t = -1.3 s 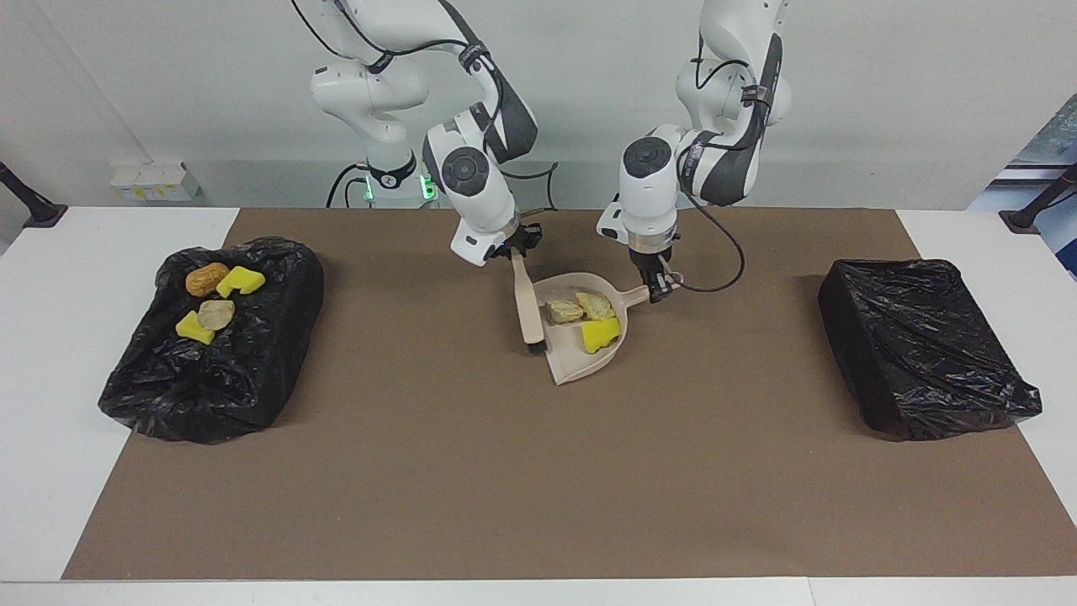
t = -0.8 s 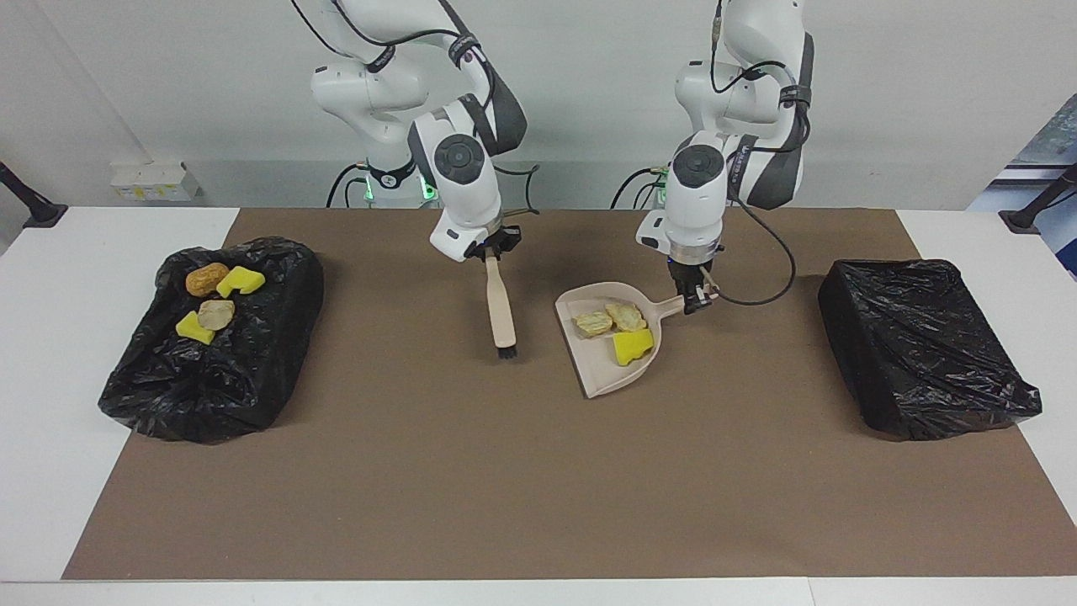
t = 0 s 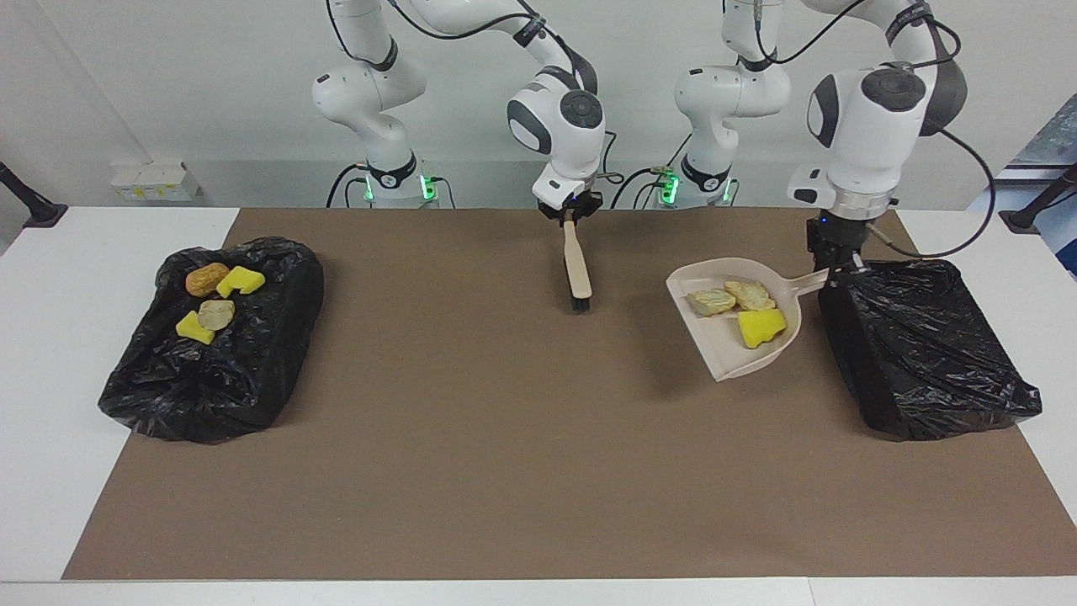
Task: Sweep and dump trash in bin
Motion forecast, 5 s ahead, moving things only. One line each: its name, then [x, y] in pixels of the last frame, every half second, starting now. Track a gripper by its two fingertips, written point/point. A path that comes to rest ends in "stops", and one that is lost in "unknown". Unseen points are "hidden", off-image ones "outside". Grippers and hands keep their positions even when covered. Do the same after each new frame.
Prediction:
beige dustpan: [737, 313] [878, 295] [989, 281] [1015, 274] [997, 265] [917, 288] [816, 339] [716, 376] [626, 399] [606, 410] [604, 411]
yellow sponge: [761, 327] [905, 301] [1017, 283] [995, 297] [931, 328] stops
ridged tan food scrap: [712, 301] [844, 285] [942, 275] [921, 294] [890, 315] [890, 315] hidden [890, 315] stops
pale yellow food scrap: [749, 295] [878, 271] [983, 256] [961, 285] [921, 343] stops
robot's left gripper: [821, 277]/[831, 289] [947, 240]/[965, 250] [1053, 207]/[1075, 215] outside outside [979, 199]/[1000, 206] [829, 253]/[849, 258] [714, 287]/[732, 288] [603, 325]/[619, 325] [582, 335]/[605, 334] [591, 336]/[637, 332]
robot's right gripper: [562, 225]/[573, 225] [558, 228]/[587, 226] [516, 230]/[562, 226] [439, 251]/[490, 246] [347, 260]/[401, 255] [255, 250]/[312, 251] [241, 220]/[301, 221] stops

